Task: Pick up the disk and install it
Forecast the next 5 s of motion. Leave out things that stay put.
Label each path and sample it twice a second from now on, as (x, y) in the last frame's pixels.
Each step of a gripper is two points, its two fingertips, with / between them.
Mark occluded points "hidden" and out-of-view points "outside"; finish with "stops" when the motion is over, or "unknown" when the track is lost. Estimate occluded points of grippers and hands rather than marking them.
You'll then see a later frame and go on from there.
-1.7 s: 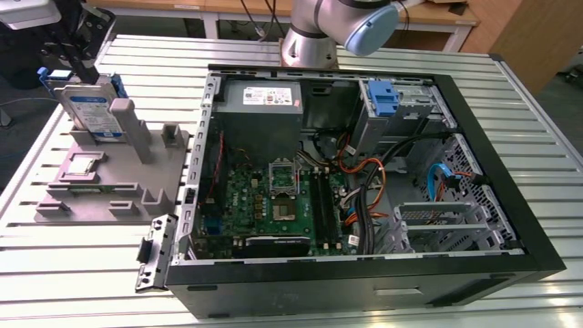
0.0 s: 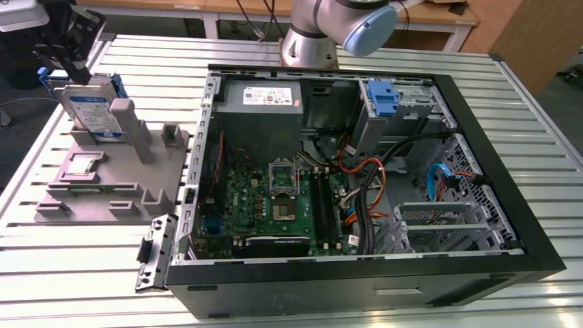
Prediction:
gripper: (90, 88)/(90, 88) (88, 88)/(87, 88) (89, 85)/(88, 85) (89, 83)/(89, 83) (86, 82)/(86, 82) (81, 81)/(81, 81) (76, 79)/(76, 79) (75, 78)/(75, 78) (78, 77)/(77, 77) stops

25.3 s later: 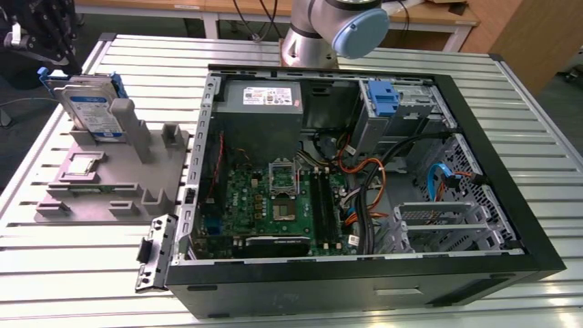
gripper: (78, 80)/(78, 81) (79, 81)/(79, 81) (80, 81)/(80, 81) (80, 82)/(80, 82) (81, 82)/(80, 82) (81, 82)/(80, 82) (82, 80)/(79, 84) (84, 76)/(76, 89) (86, 71)/(74, 91) (87, 70)/(73, 93) (89, 74)/(75, 97)

